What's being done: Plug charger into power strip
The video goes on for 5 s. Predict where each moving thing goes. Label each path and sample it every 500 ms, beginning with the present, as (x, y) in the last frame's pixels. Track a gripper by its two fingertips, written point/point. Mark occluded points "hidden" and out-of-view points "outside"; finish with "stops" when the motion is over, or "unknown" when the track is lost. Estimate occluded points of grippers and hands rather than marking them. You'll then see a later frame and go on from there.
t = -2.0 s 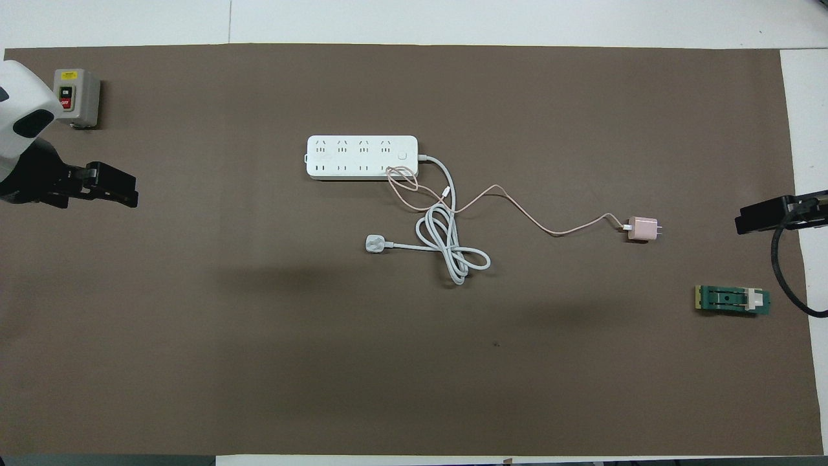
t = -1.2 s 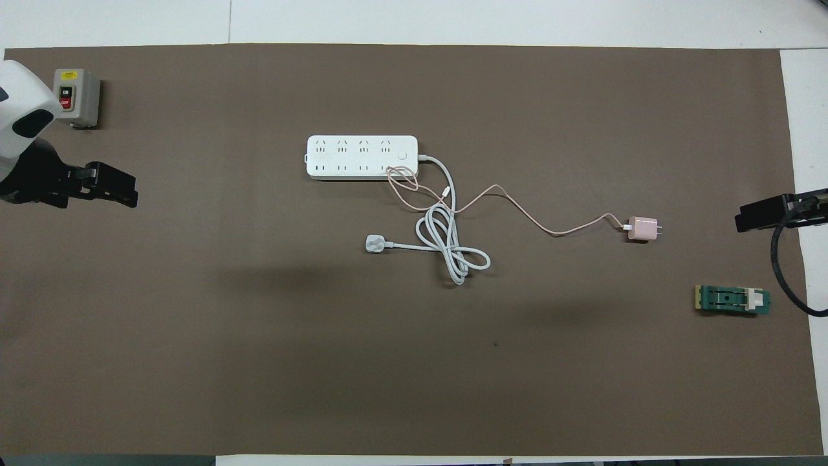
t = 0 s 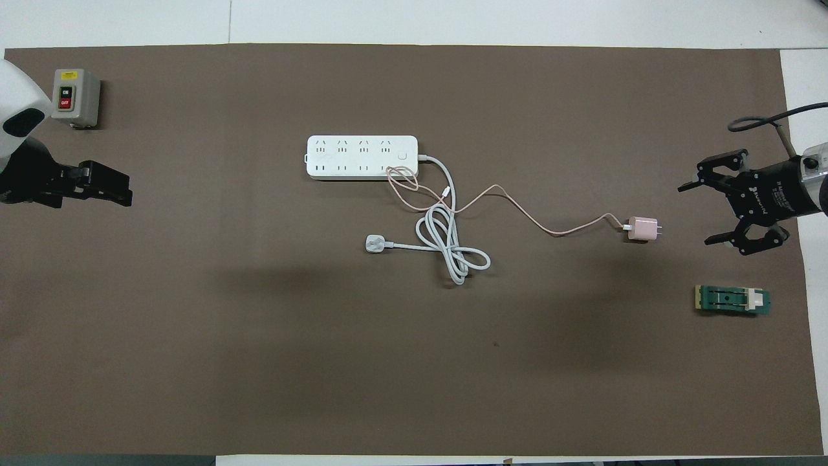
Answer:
pink charger: (643, 229) (643, 229) (643, 229) (643, 229) (643, 229) (640, 229) (628, 223) (587, 202) (508, 191) (443, 182) (410, 178)
robot's left gripper: (125, 198)/(58, 201) (125, 198)/(58, 201) (125, 199)/(59, 201) (161, 197)/(107, 205) (190, 175)/(158, 194) (213, 174)/(193, 193) (233, 165)/(223, 184) (261, 151)/(262, 166) (316, 161)/(316, 168) (326, 158)/(331, 168) (352, 174)/(358, 183)
robot's right gripper: (706, 239)/(681, 190) (670, 243)/(662, 196) (651, 250)/(643, 206) (651, 250)/(643, 206) (650, 252)/(641, 208) (647, 250)/(639, 209) (627, 239)/(622, 218) (592, 203)/(586, 179) (512, 190)/(505, 163) (426, 204)/(420, 177) (385, 194)/(383, 168)

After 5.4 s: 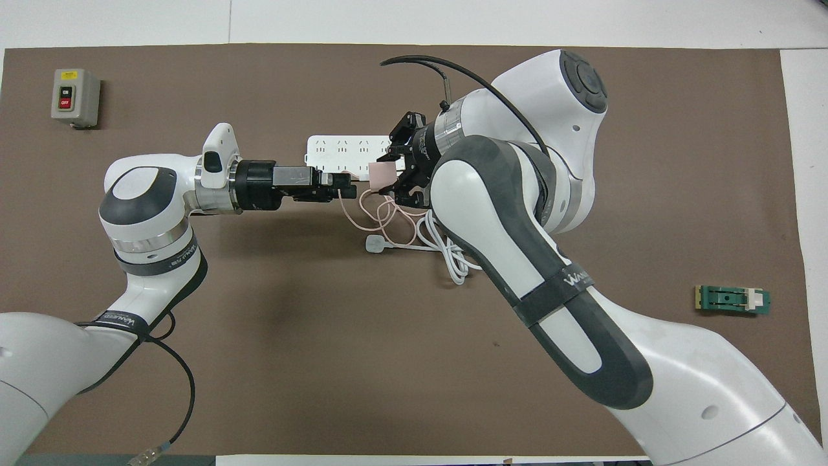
pink charger: (383, 175) (382, 175) (381, 175) (380, 175) (380, 175) (378, 173) (376, 173) (374, 174) (349, 175) (319, 177) (289, 170)
robot's left gripper: (349, 179)/(354, 190) (374, 174)/(376, 186) (374, 169)/(375, 182) (375, 166)/(376, 179) (380, 167)/(380, 177) (381, 171)/(381, 176) (381, 171)/(381, 176) (380, 171)/(379, 176) (362, 172)/(360, 174) (321, 182)/(314, 177) (297, 187)/(289, 174)
robot's right gripper: (385, 190)/(383, 163) (385, 189)/(382, 163) (382, 191)/(379, 165) (382, 191)/(379, 165) (382, 191)/(379, 165) (379, 190)/(377, 164) (379, 191)/(377, 162) (386, 199)/(383, 145) (454, 152)/(457, 96) (550, 148)/(540, 88) (662, 160)/(621, 116)

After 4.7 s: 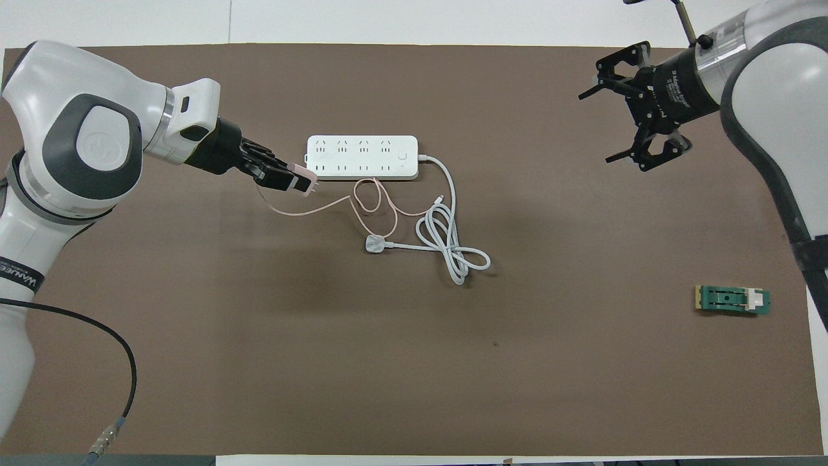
pink charger: (301, 179) (277, 160) hidden hidden hidden hidden hidden hidden hidden hidden hidden
robot's left gripper: (305, 184)/(297, 176) (279, 173)/(273, 157) (291, 141)/(287, 122) (308, 164)/(306, 146) (312, 170)/(311, 152) (309, 169)/(309, 151) (314, 164)/(314, 147) (318, 166)/(318, 149) (318, 168)/(318, 150) stops
robot's right gripper: (609, 156)/(585, 100) (713, 149)/(659, 121) (803, 155)/(732, 150) outside/(755, 218) (827, 229)/(750, 229) outside/(751, 227) (825, 231)/(748, 231) stops

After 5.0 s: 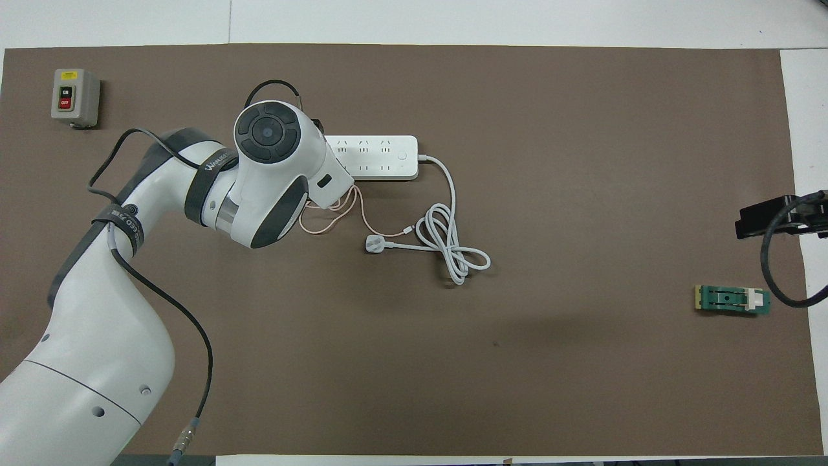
robot's left gripper: (318, 174)/(318, 157) (318, 174)/(317, 157) (318, 174)/(317, 157) (318, 174)/(318, 157) (318, 173)/(318, 157) (318, 173)/(319, 157) (318, 173)/(319, 157) (321, 185)/(323, 141) (309, 188)/(297, 136) (201, 216)/(167, 162) (107, 241)/(46, 219)

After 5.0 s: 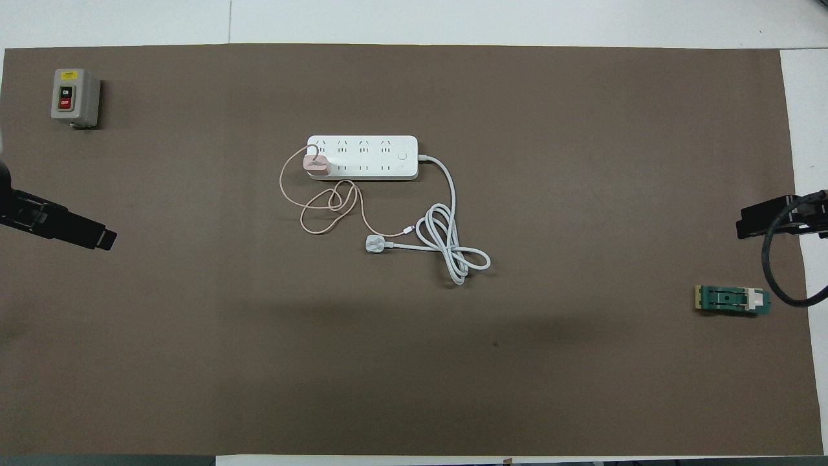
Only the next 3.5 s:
robot's left gripper: (107, 240)/(45, 219) (82, 229)/(8, 224) (82, 231)/(7, 228) (82, 227)/(11, 227) (89, 223)/(18, 226) (88, 212)/(18, 216) (115, 211)/(49, 214) (124, 210)/(58, 211)

